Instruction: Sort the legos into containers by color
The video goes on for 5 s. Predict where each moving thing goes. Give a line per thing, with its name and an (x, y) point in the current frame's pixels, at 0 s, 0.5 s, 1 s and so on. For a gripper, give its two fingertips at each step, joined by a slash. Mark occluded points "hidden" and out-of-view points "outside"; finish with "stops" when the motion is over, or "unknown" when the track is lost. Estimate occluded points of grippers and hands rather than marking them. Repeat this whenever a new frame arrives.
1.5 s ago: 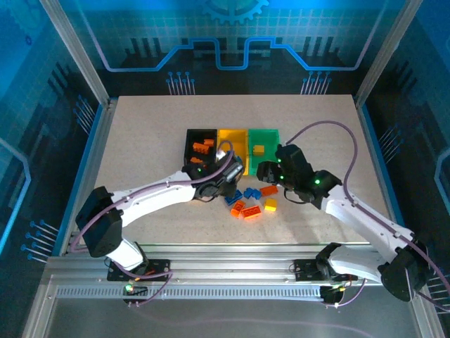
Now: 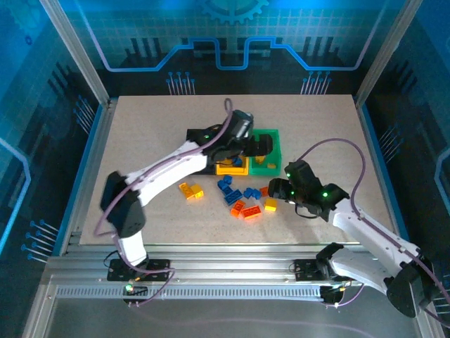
small yellow brick: (271, 205) hidden hidden (260, 158) (260, 155) (260, 152) stops
robot's left gripper: (243, 147)/(268, 145) (208, 188)/(231, 187) (187, 200)/(210, 197) (179, 205)/(203, 200) (174, 209)/(197, 202) (175, 208)/(198, 203) (218, 208)/(234, 212) (227, 212)/(239, 217) (232, 208)/(241, 212) (219, 192)/(227, 194) (193, 146)/(201, 144)
robot's right gripper: (273, 187)/(290, 191) (266, 201)/(283, 204) (267, 205)/(278, 206) (258, 165)/(268, 166) (256, 149)/(267, 150) (258, 146)/(274, 149) (270, 176)/(287, 179) (278, 176)/(295, 180) (279, 175)/(295, 180) (279, 176)/(296, 180) (279, 180)/(295, 185)

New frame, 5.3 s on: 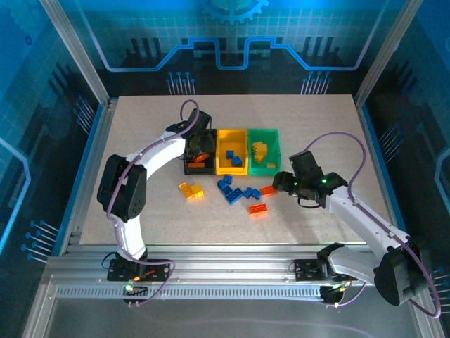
long orange brick: (257, 210) (257, 210) (257, 210) (256, 210) hidden (199, 155) stops
robot's left gripper: (192, 150)/(208, 146) (200, 151)/(225, 148) (180, 190)/(202, 184) (176, 195)/(199, 189) (168, 202)/(191, 195) (163, 206)/(186, 198) (162, 208)/(184, 200) (166, 203)/(189, 196) (170, 202)/(193, 194) stops
robot's right gripper: (278, 183)/(294, 187) (257, 200)/(275, 200) (246, 207)/(267, 204) (247, 210)/(265, 207) (220, 178)/(235, 175) (189, 154)/(205, 152) (188, 147)/(206, 147) (209, 159)/(225, 158) (249, 190)/(262, 189) (242, 194)/(255, 193) (244, 196)/(261, 194)

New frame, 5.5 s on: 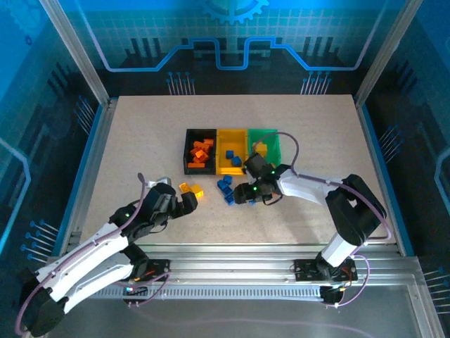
small blue brick: (252, 201) hidden (240, 208) hidden hidden (227, 162) stops
small blue brick: hidden (246, 193) hidden hidden (246, 193) (246, 193) (246, 193) (246, 193) hidden hidden (227, 156)
long blue brick: (233, 197) (233, 197) hidden (233, 197) (233, 197) (233, 197) (233, 197) (234, 196) (224, 211) (219, 219) (219, 219)
robot's right gripper: (238, 199)/(254, 196) (240, 209)/(257, 204) (233, 208)/(247, 204) (234, 199)/(242, 197) (223, 151)/(232, 150) (222, 150)/(238, 149) (240, 186)/(258, 185) (242, 190)/(258, 196) (248, 193)/(253, 195) (246, 181)/(251, 182) (224, 150)/(231, 150)

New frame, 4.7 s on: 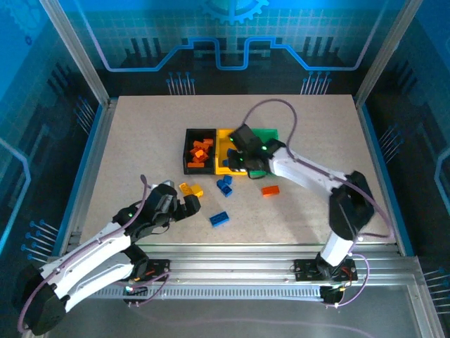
long blue brick: (219, 219) (219, 219) hidden hidden hidden hidden hidden (238, 150) stops
robot's left gripper: (175, 211)/(196, 203) (175, 212)/(196, 204) (193, 207)/(215, 207) (211, 213)/(229, 222) (216, 219)/(225, 224) (225, 204)/(231, 207) (233, 149)/(240, 149) (233, 139)/(244, 138) (233, 136)/(258, 134) (213, 182)/(236, 183) (194, 195)/(216, 194)
robot's right gripper: (234, 163)/(240, 163) (222, 149)/(234, 149) (234, 150)/(249, 150) (254, 170)/(270, 172) (258, 171)/(274, 174) (263, 171)/(279, 175) (268, 177)/(283, 181) (271, 184)/(287, 188) (269, 189)/(288, 194) (265, 183)/(283, 191) (265, 182)/(282, 193)

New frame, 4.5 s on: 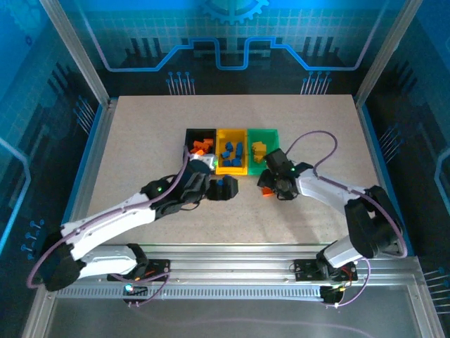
long orange brick: (271, 191) (272, 193) (273, 194) (271, 195) (223, 166) hidden (210, 155) stops
small yellow brick: hidden hidden (197, 191) (197, 191) (197, 191) (197, 191) (197, 191) hidden hidden (212, 192) hidden
robot's left gripper: (212, 183)/(235, 184) (194, 195)/(216, 194) (186, 196)/(209, 194) (179, 199)/(203, 197) (166, 204)/(191, 199) (166, 205)/(191, 200) (170, 203)/(192, 199) (189, 189)/(203, 187) (197, 185)/(210, 184) (204, 186)/(222, 185) (200, 189)/(217, 190)
robot's right gripper: (265, 182)/(283, 190) (265, 182)/(282, 193) (271, 189)/(282, 195) (270, 193)/(277, 195) (214, 161)/(222, 160) (193, 148)/(205, 146) (199, 148)/(215, 146) (231, 163)/(247, 164) (247, 162)/(263, 164) (250, 164)/(266, 166) (252, 165)/(268, 168)

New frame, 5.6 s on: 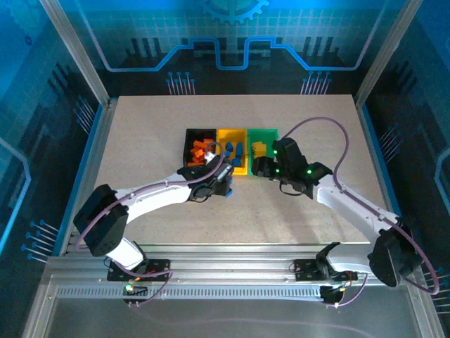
long yellow brick: hidden (186, 191) hidden (186, 191) hidden hidden hidden hidden hidden (266, 158) (265, 157)
robot's left gripper: (212, 182)/(223, 183) (253, 154)/(264, 155) (262, 149)/(283, 151) (242, 148)/(267, 149) (184, 192)/(207, 187) (177, 197)/(192, 193) (180, 193)/(189, 191) (203, 177)/(210, 176) (255, 155)/(262, 155) (267, 145)/(283, 145) (250, 143)/(275, 143)
robot's right gripper: (256, 166)/(272, 169) (276, 178)/(292, 184) (281, 181)/(296, 187) (277, 181)/(293, 187) (275, 184)/(290, 190) (275, 182)/(290, 188) (276, 182)/(291, 189) (276, 182)/(291, 188) (276, 185)/(292, 191) (277, 186)/(292, 193) (270, 189)/(286, 193)

